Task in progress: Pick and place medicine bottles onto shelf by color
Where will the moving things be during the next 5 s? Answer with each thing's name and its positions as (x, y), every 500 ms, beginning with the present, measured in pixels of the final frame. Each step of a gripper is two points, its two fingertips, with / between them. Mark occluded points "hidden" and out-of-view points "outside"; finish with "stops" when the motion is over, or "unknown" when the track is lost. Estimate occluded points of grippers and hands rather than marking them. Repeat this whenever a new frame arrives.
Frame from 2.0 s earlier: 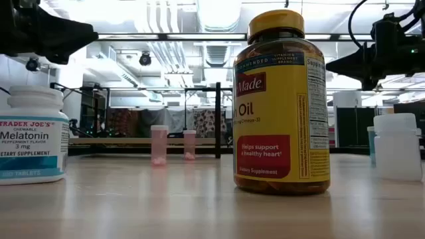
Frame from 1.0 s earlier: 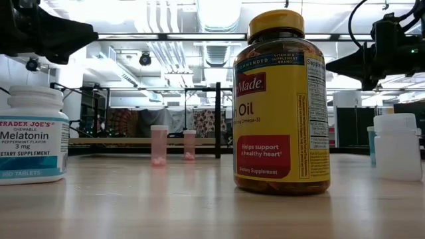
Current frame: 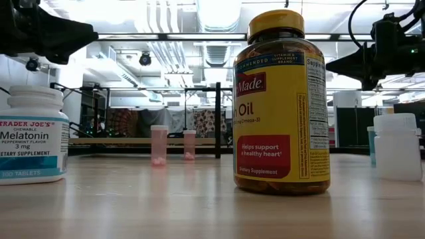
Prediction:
robot's left gripper: (98, 41)/(94, 37) (98, 41)/(94, 37) (98, 35)/(94, 29) (98, 34)/(93, 26) (91, 5)/outside (99, 11)/outside outside outside (178, 35)/(181, 24) (162, 108)/(163, 109) (161, 124)/(163, 127)
robot's right gripper: (329, 71)/(329, 71) (329, 71)/(329, 71) (329, 71)/(329, 71) (329, 71)/(329, 71) (329, 70)/(329, 70) (329, 58)/(329, 58) (330, 37)/(330, 37) (330, 34)/(330, 35) (330, 35)/(330, 35) (330, 36)/(330, 36) (329, 39)/(329, 39)

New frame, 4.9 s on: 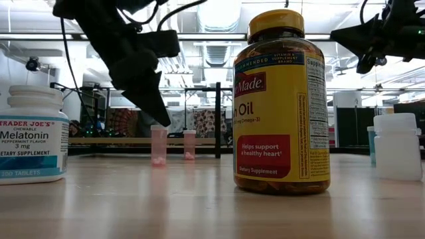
pink pill bottle with white cap: (159, 145) (159, 145) (159, 145) (159, 140) (121, 101) (90, 103) (85, 119) (84, 124) (83, 124) (80, 125) (80, 125)
robot's left gripper: (163, 120)/(166, 123) (159, 128)/(160, 130) (158, 129)/(159, 130) (158, 121)/(158, 121) (115, 80)/(118, 82) (85, 95)/(92, 97) (83, 110)/(89, 113) (83, 112)/(89, 115) (83, 110)/(91, 114) (79, 105)/(88, 110) (97, 95)/(107, 96)

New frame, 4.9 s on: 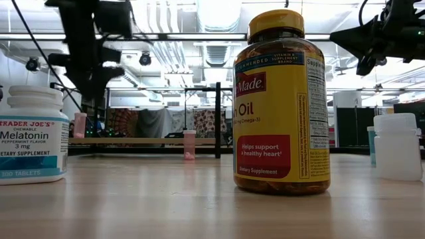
orange pill bottle: hidden hidden hidden hidden hidden hidden hidden hidden hidden (149, 94) (130, 112)
robot's left gripper: (92, 99)/(101, 102) (89, 81)/(100, 75) (32, 105)/(49, 105) (28, 117)/(52, 123) (33, 119)/(57, 125) (31, 124)/(53, 134) (33, 127)/(53, 136) (36, 127)/(50, 134) (88, 94)/(98, 93) (152, 82)/(157, 82) (124, 103)/(134, 105)

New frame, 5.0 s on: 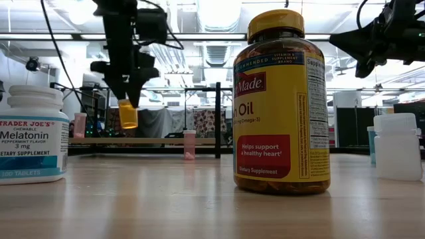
orange pill bottle: (128, 114) (121, 119) (119, 121) (118, 121) (118, 122) stops
robot's left gripper: (124, 104)/(133, 107) (117, 110)/(125, 113) (117, 109)/(124, 113) (117, 110)/(123, 114) (117, 111)/(123, 115) (118, 111)/(124, 116) (117, 110)/(124, 116) (131, 98)/(140, 99) (178, 68)/(185, 59) (192, 80)/(196, 74) (193, 119)/(199, 119)

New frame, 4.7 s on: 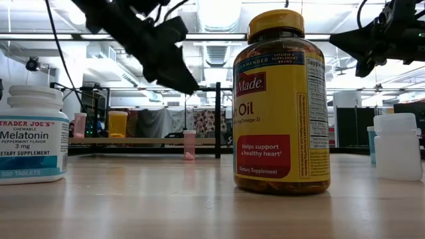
pink pill bottle with white cap: (189, 145) (189, 145) (189, 145) (189, 145) (189, 145) (189, 145) (189, 145) (199, 105) (166, 86) (181, 111) (181, 126)
robot's left gripper: (191, 92)/(196, 88) (192, 125)/(198, 127) (189, 127)/(196, 130) (188, 128)/(195, 131) (186, 130)/(193, 133) (185, 132)/(191, 135) (187, 133)/(190, 134) (192, 92)/(195, 91) (162, 79)/(166, 78) (176, 102)/(180, 102) (178, 117)/(182, 117)

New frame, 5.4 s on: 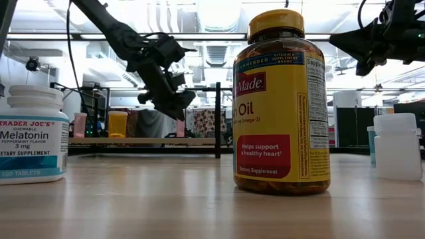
white and blue melatonin bottle: (31, 135) (31, 135) (31, 135) (31, 135) (31, 135) (31, 135) (31, 135) (30, 135) (30, 135) (30, 135) (95, 69)
robot's left gripper: (177, 118)/(181, 119) (175, 121)/(179, 122) (172, 119)/(179, 121) (186, 69)/(193, 66) (193, 18)/(197, 1) outside (66, 54)/(40, 34) (57, 96)/(32, 87) (51, 107)/(29, 101) (46, 103)/(30, 99) (122, 37)/(110, 21)

